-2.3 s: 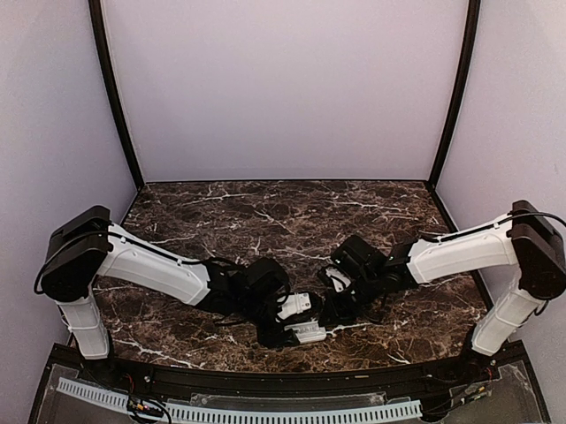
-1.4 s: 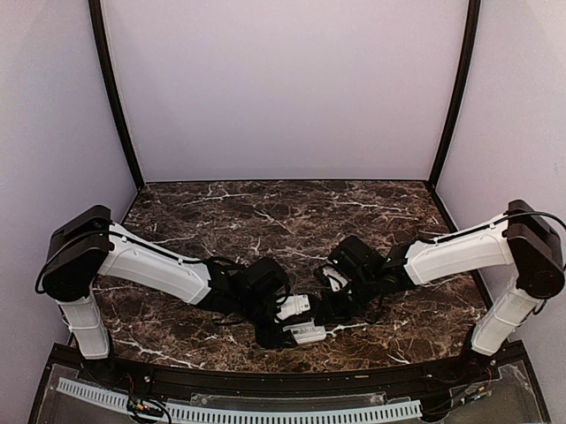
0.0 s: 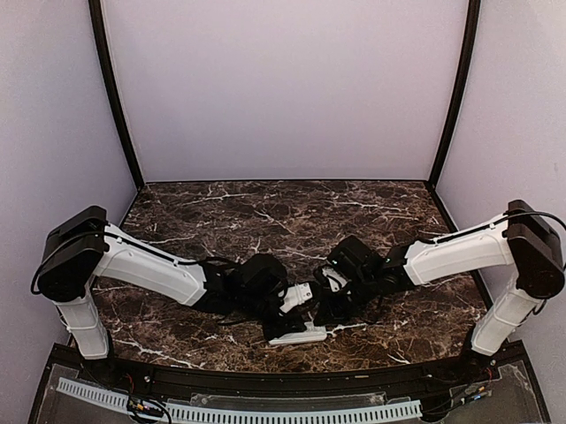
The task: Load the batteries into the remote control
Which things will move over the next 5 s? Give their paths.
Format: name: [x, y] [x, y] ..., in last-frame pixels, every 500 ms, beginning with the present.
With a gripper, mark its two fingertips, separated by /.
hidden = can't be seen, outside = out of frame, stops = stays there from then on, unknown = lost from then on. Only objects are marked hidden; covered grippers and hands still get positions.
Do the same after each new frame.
robot's left gripper: [302, 325]/[304, 330] [299, 327]/[301, 331] [294, 328]/[296, 332] stops
robot's right gripper: [316, 322]/[316, 322] [319, 319]/[319, 319] [316, 328]/[319, 327] [315, 326]/[318, 326] [313, 328]/[317, 328] [316, 329]/[317, 329] [316, 330]/[316, 330] [294, 324]/[294, 324] [309, 316]/[309, 316] [317, 328]/[317, 328] [316, 330]/[316, 330]

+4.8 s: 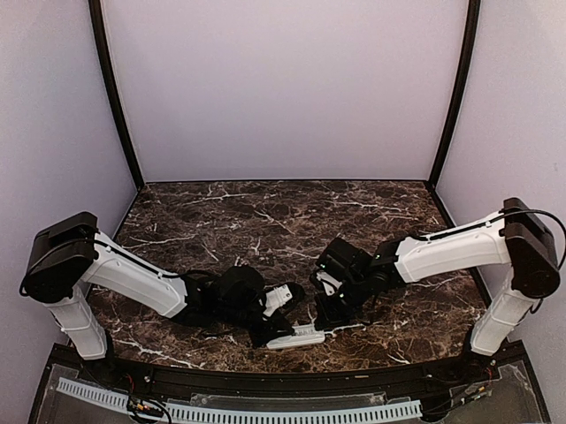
robot's left gripper: [290, 329]/[292, 333] [290, 329]/[292, 333] [290, 329]/[292, 333] [290, 329]/[292, 333] [290, 330]/[292, 333] [290, 330]/[292, 334] [290, 330]/[292, 334] [290, 330]/[292, 334] [288, 330]/[290, 334] [281, 328]/[286, 341] [282, 330]/[287, 349]
robot's right gripper: [317, 328]/[317, 328] [307, 331]/[307, 331] [308, 319]/[328, 315] [309, 328]/[324, 325] [314, 330]/[323, 328] [315, 329]/[320, 328] [313, 328]/[316, 328] [313, 330]/[313, 330] [312, 329]/[321, 327] stops

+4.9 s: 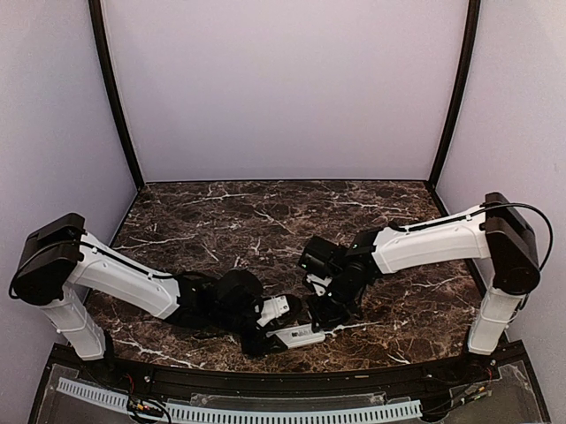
robot's left gripper: [280, 329]/[286, 349] [285, 332]/[289, 349] [285, 332]/[290, 349] [285, 332]/[290, 349] [285, 333]/[289, 350] [285, 332]/[289, 349] [285, 331]/[289, 348] [284, 329]/[289, 346] [289, 329]/[293, 344] [290, 328]/[295, 344] [293, 328]/[298, 343]
robot's right gripper: [314, 330]/[322, 328] [314, 330]/[320, 328] [315, 330]/[317, 330] [316, 331]/[316, 331] [315, 331]/[315, 331] [314, 331]/[314, 331] [314, 331]/[314, 331] [314, 330]/[314, 330] [311, 331]/[311, 331] stops

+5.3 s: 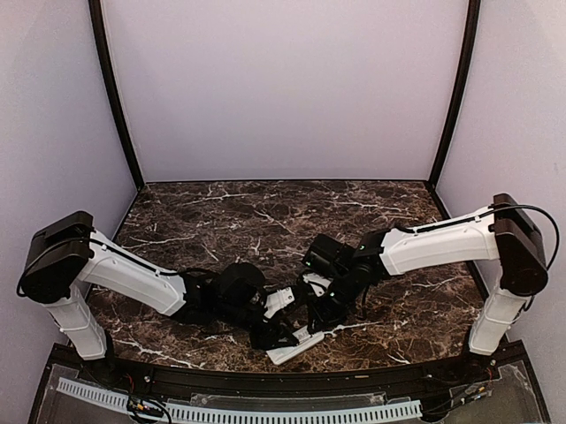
white battery cover: [299, 337] [299, 337] [297, 337] [295, 337] [293, 338] [291, 338] [290, 336] [290, 334] [289, 331] [290, 325] [289, 321]
robot's left gripper: [293, 330]/[297, 343] [292, 333]/[295, 344] [291, 335]/[294, 344] [286, 332]/[290, 342] [276, 335]/[282, 346] [277, 342]/[281, 349] [278, 344]/[280, 348] [278, 336]/[282, 344] [280, 330]/[285, 338] [283, 322]/[286, 327] [283, 325]/[283, 325]
robot's right gripper: [309, 331]/[315, 330] [309, 332]/[313, 331] [304, 335]/[307, 334] [301, 337]/[301, 337] [299, 337]/[299, 337] [300, 336]/[300, 336] [300, 334]/[300, 334] [300, 329]/[300, 329] [302, 326]/[302, 326] [302, 320]/[302, 320] [302, 319]/[302, 319]

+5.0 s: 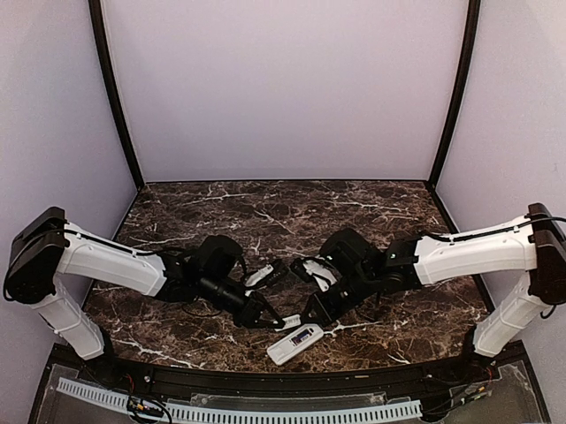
white battery cover: [288, 322] [295, 294] [295, 268] [297, 263] [298, 263] [299, 265] [298, 271] [296, 273] stops
robot's left gripper: [283, 325]/[283, 326] [287, 298]/[287, 298] [288, 274]/[288, 275] [290, 268]/[291, 269] [291, 271]/[291, 271] [292, 273]/[292, 273] [291, 277]/[291, 278] [290, 279]/[290, 280] stops
robot's right gripper: [302, 319]/[302, 319] [316, 295]/[322, 284] [318, 284]/[323, 262] [308, 275]/[315, 253] [305, 267]/[312, 246] [305, 263]/[308, 253] [303, 265]/[305, 257] [302, 269]/[305, 260] [300, 269]/[301, 265] [309, 269]/[314, 250] [308, 273]/[311, 256]

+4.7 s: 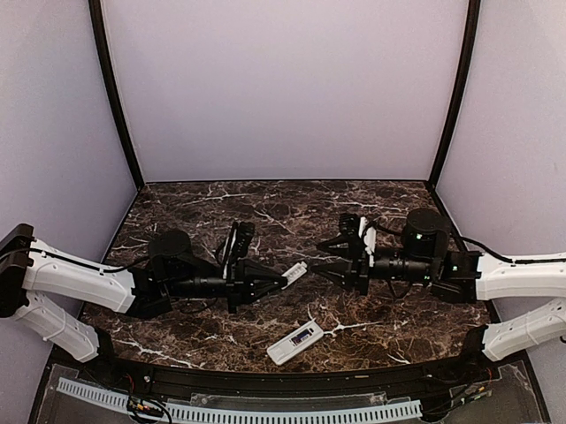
white battery cover: [294, 275] [295, 276] [295, 278] [295, 281] [295, 282] [294, 284] [294, 289] [301, 296] [310, 304] [315, 313] [317, 321]
robot's left gripper: [286, 280]/[286, 281] [286, 281]/[286, 282] [288, 285]/[288, 285] [288, 287]/[288, 288] [288, 288]/[288, 289] [288, 290]/[288, 290] [287, 293]/[287, 294] [286, 288]/[288, 298] [275, 308]/[282, 327] [262, 350]/[272, 374] [263, 344]/[274, 372]
robot's right gripper: [312, 268]/[317, 248] [306, 275]/[308, 258] [302, 275]/[303, 267] [301, 275]/[301, 272] [301, 283]/[301, 276] [299, 283]/[299, 280] [300, 288]/[300, 287] [305, 290]/[305, 290] [316, 292]/[316, 291] [322, 305]/[323, 305] [323, 315]/[323, 315]

